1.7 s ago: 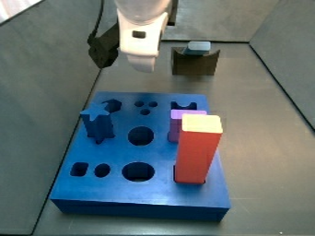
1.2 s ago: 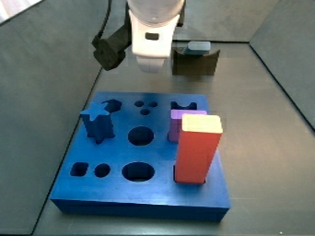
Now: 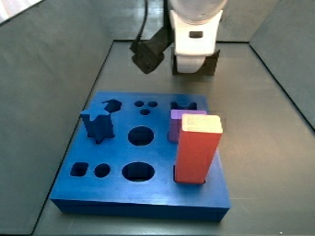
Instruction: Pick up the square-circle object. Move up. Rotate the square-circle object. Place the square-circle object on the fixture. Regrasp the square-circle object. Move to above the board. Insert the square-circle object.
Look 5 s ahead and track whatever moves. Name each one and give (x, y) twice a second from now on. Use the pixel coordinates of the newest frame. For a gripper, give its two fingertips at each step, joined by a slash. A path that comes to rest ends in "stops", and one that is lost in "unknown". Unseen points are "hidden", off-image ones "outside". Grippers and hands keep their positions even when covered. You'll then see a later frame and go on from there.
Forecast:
light blue square-circle peg: hidden hidden hidden (175, 18) (151, 1) (145, 1) (142, 4) (139, 6) stops
gripper: (183, 57)/(183, 24) (193, 57)/(194, 25) (196, 45)/(196, 30) (177, 17)/(177, 1) outside outside outside outside outside outside outside

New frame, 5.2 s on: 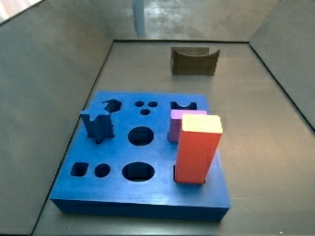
light blue square-circle peg: (138, 8) (138, 17) (137, 26) (138, 39) (139, 42) stops
gripper: outside outside (130, 4)/(145, 5) (132, 28)/(146, 28) (132, 28)/(147, 29) (132, 28)/(147, 29) (123, 17)/(156, 17) (119, 3)/(154, 2) (121, 5)/(152, 0) (124, 7)/outside (129, 8)/outside

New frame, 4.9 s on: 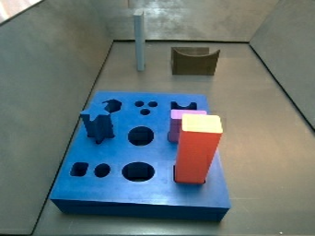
light blue square-circle peg: (139, 42) (139, 42) (139, 42) (139, 42) (139, 42) (139, 42) (139, 42) (139, 42) (137, 37) (130, 24) (124, 11)
gripper: (128, 8)/outside (134, 8)/outside (140, 8)/outside (146, 7)/outside (150, 6)/(124, 0) (153, 4)/(121, 2) (154, 3)/(119, 3) (153, 21)/(120, 20) (145, 33)/(131, 33) (137, 18)/(122, 19) outside

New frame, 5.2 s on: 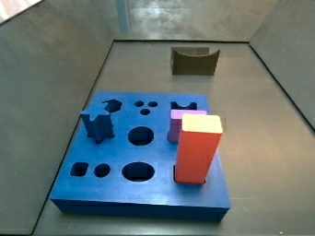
light blue square-circle peg: (121, 6) (134, 4) (145, 3) (151, 4) (156, 6) (158, 15) (156, 30) (135, 46) (98, 67) (80, 102) (67, 123)
gripper: outside outside outside outside outside outside outside (112, 10)/(117, 0) (60, 55)/(78, 38) (34, 102)/(55, 81) (29, 120)/(49, 98)

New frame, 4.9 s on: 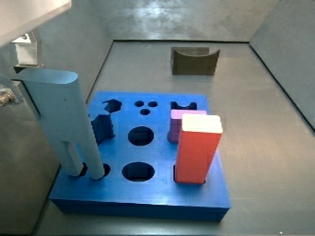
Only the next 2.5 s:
light blue square-circle peg: (65, 123) (75, 122) (62, 124) (70, 127) (78, 137) (87, 143)
gripper: (28, 120)/(48, 98) (45, 118)/(62, 97) (27, 122)/(45, 99) (40, 123)/(55, 101) (51, 140)/(62, 117) (63, 148)/(72, 126)

